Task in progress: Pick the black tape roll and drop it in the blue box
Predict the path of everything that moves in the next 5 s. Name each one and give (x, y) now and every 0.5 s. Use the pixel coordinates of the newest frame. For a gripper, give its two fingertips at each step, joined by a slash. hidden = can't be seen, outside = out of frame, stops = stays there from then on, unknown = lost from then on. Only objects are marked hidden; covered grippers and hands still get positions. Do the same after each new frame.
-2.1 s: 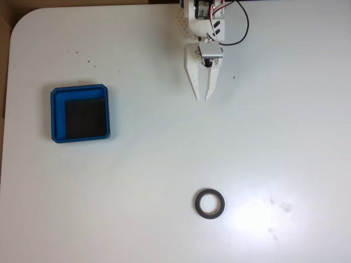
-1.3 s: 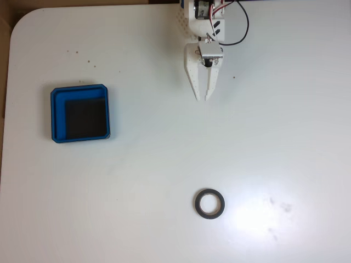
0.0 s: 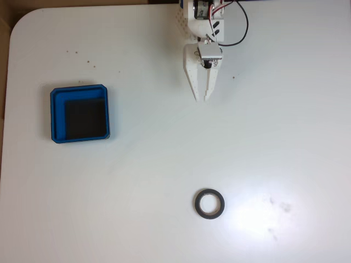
white robot gripper: (197, 101)/(205, 101) (199, 127)/(208, 127) (200, 176)/(209, 175) (200, 195)/(209, 194) (199, 200)/(208, 199) (198, 202)/(210, 201) (197, 203)/(210, 202) (195, 204)/(208, 204) (195, 205)/(208, 204) (192, 202)/(206, 202) (192, 202)/(205, 202)

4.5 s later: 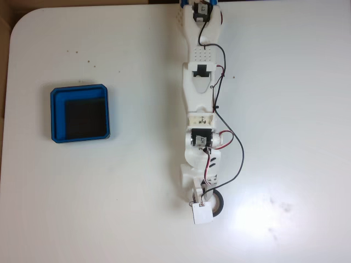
black tape roll: (209, 203) (209, 203) (209, 203) (209, 202) (208, 199) (207, 197) (198, 184) (159, 160) (116, 134) (89, 117) (84, 112)
white robot gripper: (192, 202)/(206, 202) (192, 202)/(205, 202) (192, 202)/(205, 202) (192, 202)/(203, 202) (192, 202)/(198, 201) (192, 199)/(198, 199) (182, 184)/(188, 184) (143, 156)/(149, 157) (99, 127)/(105, 130) (75, 107)/(80, 110) (72, 103)/(77, 106)

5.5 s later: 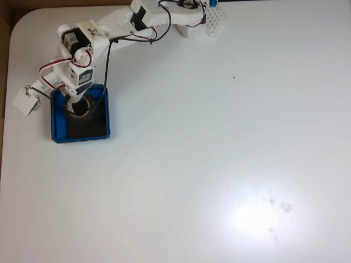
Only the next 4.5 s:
black tape roll: (80, 107) (72, 110) (73, 111) (77, 111) (81, 111) stops
white robot gripper: (67, 99)/(72, 102) (60, 102)/(65, 106) (60, 102)/(65, 108) (59, 100)/(68, 111) (67, 93)/(79, 105) (89, 84)/(100, 95) (110, 75)/(122, 85) (125, 73)/(137, 83) (172, 99)/(189, 103) (204, 102)/(221, 102)

